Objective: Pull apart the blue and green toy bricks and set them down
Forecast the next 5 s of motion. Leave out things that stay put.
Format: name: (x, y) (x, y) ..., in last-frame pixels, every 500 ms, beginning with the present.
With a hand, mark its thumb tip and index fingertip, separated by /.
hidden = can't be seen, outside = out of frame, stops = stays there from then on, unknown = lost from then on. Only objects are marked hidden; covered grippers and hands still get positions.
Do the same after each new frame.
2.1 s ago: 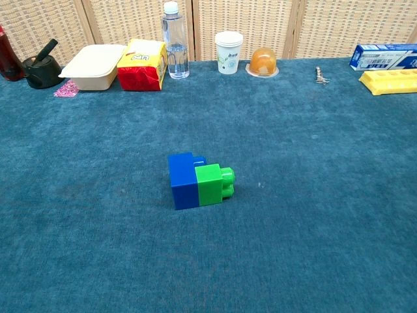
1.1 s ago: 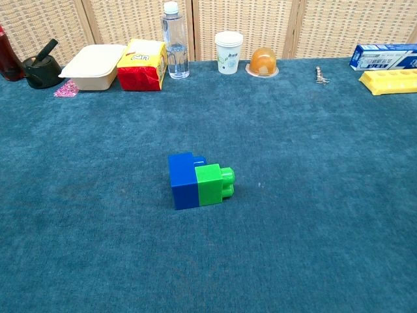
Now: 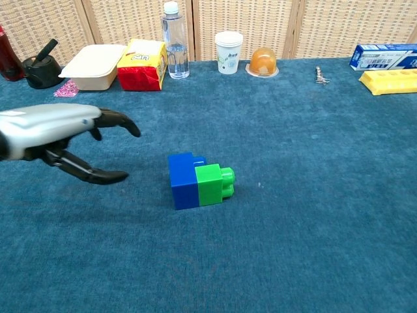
blue toy brick: (187, 179) (187, 179) (188, 178) (196, 159) (215, 127) (247, 111) (279, 113) (297, 118) (309, 122) (310, 117) (311, 117)
green toy brick: (213, 184) (213, 184) (214, 182) (222, 165) (245, 133) (281, 117) (314, 120) (330, 124) (342, 127) (343, 122) (344, 122)
left robot hand: (127, 175)/(139, 135) (173, 193)/(180, 155) (192, 185)/(194, 155) (199, 164)/(203, 136) (217, 126)/(226, 99) (250, 104)/(262, 80) (284, 107)/(293, 83) (304, 113)/(307, 88) (319, 116)/(316, 91) (322, 113)/(316, 88) (325, 113)/(317, 87)
right robot hand: outside outside outside outside outside outside (396, 132)/(376, 101) (379, 135)/(363, 104) (364, 140)/(355, 106) (361, 139)/(355, 104) (357, 139)/(353, 103)

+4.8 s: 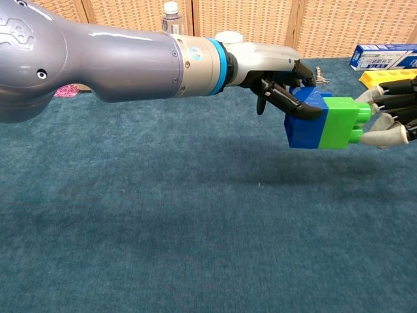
blue toy brick: (309, 117) (315, 117) (319, 120) (321, 120) (311, 119) (282, 113) (241, 114) (232, 124) (232, 153) (236, 178) (237, 183)
green toy brick: (341, 122) (347, 122) (353, 124) (354, 124) (359, 123) (374, 137) (357, 167) (331, 181) (331, 187) stops
left robot hand: (321, 113)/(314, 87) (331, 113)/(322, 87) (333, 115)/(324, 89) (335, 117)/(325, 89) (324, 116)/(316, 90) (292, 108)/(288, 83) (248, 110)/(249, 86) (238, 122)/(241, 98) (240, 153)/(243, 129) (247, 142)/(238, 131) (186, 112)/(188, 85)
right robot hand: (360, 138)/(353, 104) (354, 139)/(353, 103) (349, 134)/(351, 102) (344, 131)/(349, 102) (348, 129)/(356, 101) (364, 142)/(370, 114) (354, 175)/(355, 145) (362, 171)/(346, 145) (390, 140)/(372, 113) (400, 132)/(380, 104) (409, 132)/(391, 102)

